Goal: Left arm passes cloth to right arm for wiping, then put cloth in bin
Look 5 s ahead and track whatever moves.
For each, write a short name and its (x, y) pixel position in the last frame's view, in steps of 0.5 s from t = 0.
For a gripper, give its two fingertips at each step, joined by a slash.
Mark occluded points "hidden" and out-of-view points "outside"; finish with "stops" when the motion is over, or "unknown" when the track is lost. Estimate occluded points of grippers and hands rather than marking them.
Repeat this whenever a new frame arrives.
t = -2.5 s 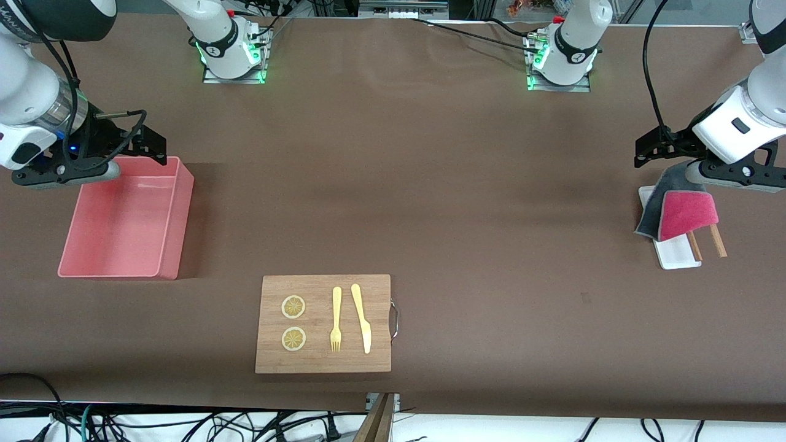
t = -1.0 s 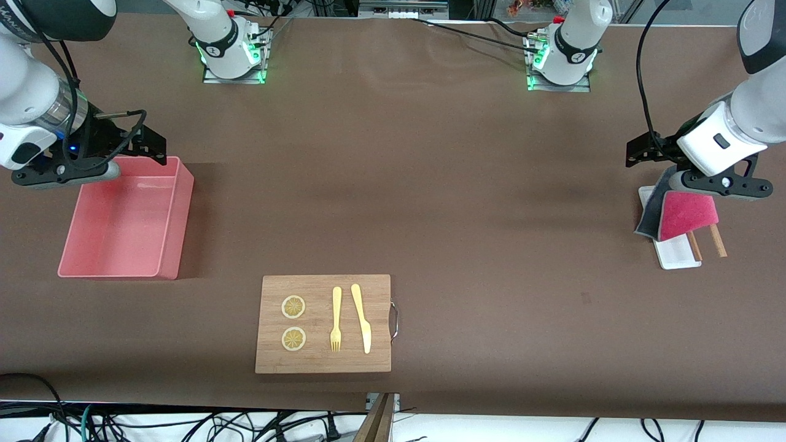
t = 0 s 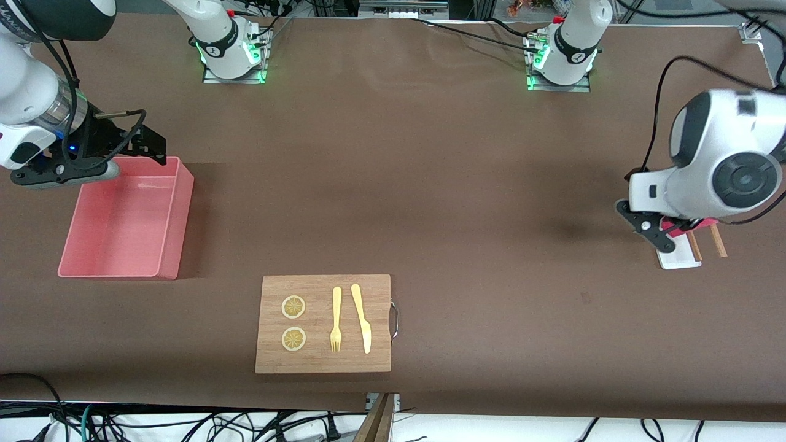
pink and grey cloth: (678, 206) (678, 206) (678, 206) (678, 206) (678, 206) (678, 206) hidden (613, 204) (571, 194) (512, 183) (470, 183)
robot's left gripper: (635, 188)/(667, 217) (629, 209)/(654, 235) (631, 214)/(649, 238) (634, 218)/(647, 236) (642, 226)/(647, 234) (646, 232)/(647, 233) (644, 206)/(645, 206) (666, 176)/(667, 177) (595, 160)/(595, 160) (519, 152)/(520, 153) (457, 147)/(458, 147)
robot's right gripper: (114, 168)/(162, 162) (114, 168)/(162, 162) (114, 168)/(162, 162) (114, 168)/(162, 162) (114, 168)/(162, 162) (115, 168)/(163, 162) (150, 166)/(197, 155) (208, 154)/(249, 132) (274, 178)/(291, 139) (343, 207)/(348, 167) (410, 204)/(416, 167)

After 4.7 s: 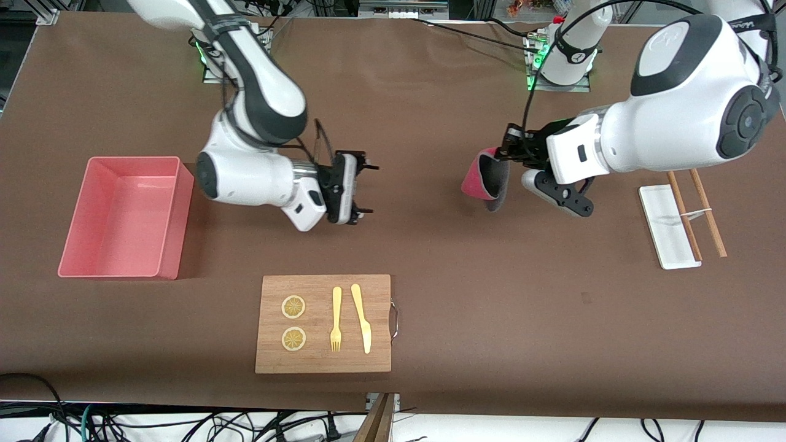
pink and grey cloth: (486, 179) (446, 185) (435, 187) (436, 186) (433, 184) (429, 183) (402, 190) (336, 204) (262, 211) (236, 205) (237, 208)
robot's left gripper: (497, 153)/(497, 153) (434, 147)/(434, 147) (431, 150)/(431, 150) (431, 150)/(431, 150) (431, 150)/(431, 150) (424, 148)/(440, 153) (454, 148)/(493, 161) (549, 168)/(590, 189) (612, 189)/(661, 203) (627, 182)/(677, 190) (627, 149)/(675, 154)
robot's right gripper: (371, 209)/(377, 170) (423, 200)/(430, 162) (427, 198)/(435, 162) (435, 185)/(437, 179) (435, 183)/(436, 181) (424, 183)/(424, 181) (396, 182)/(397, 180) (324, 189)/(324, 187) (246, 194)/(247, 193) (220, 182)/(222, 182) (225, 187)/(227, 187)

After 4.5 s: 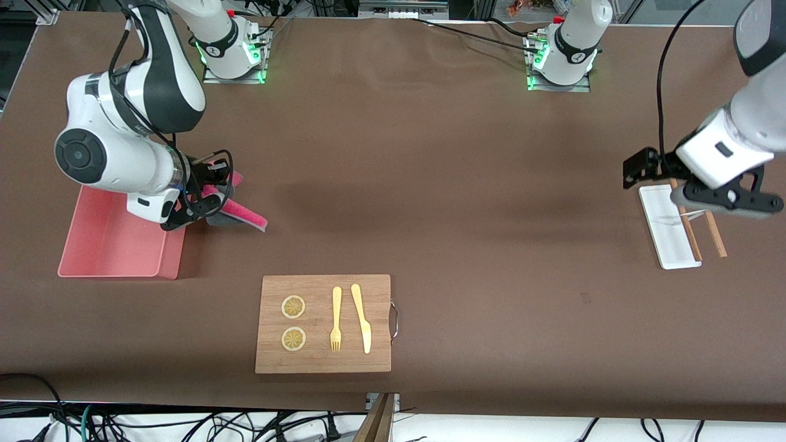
pink and grey cloth: (236, 205) (237, 207) (238, 210) (258, 210) (302, 206) (346, 203) (322, 210) (291, 217) (245, 224) (200, 218) (131, 197)
robot's left gripper: (627, 184)/(677, 192) (627, 149)/(675, 154) (621, 149)/(669, 155) stops
robot's right gripper: (220, 183)/(222, 182) (225, 187)/(227, 186) (226, 201)/(228, 201) (244, 202)/(245, 202) (299, 198)/(300, 198) (345, 188)/(347, 188) (340, 191)/(341, 192) (283, 205)/(284, 205) (235, 214)/(236, 214) (196, 204)/(197, 204) (126, 182)/(128, 182)

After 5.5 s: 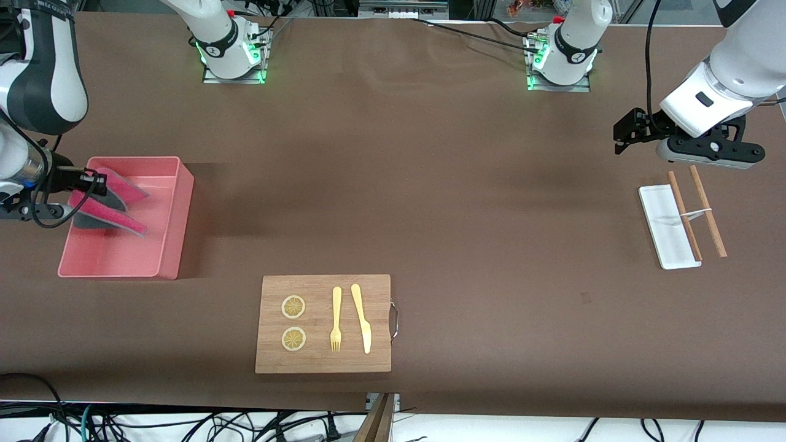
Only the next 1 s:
pink and grey cloth: (108, 203) (144, 247) (146, 249)
robot's right gripper: (99, 192)/(103, 192) (84, 213)/(115, 213) (85, 208)/(128, 207)

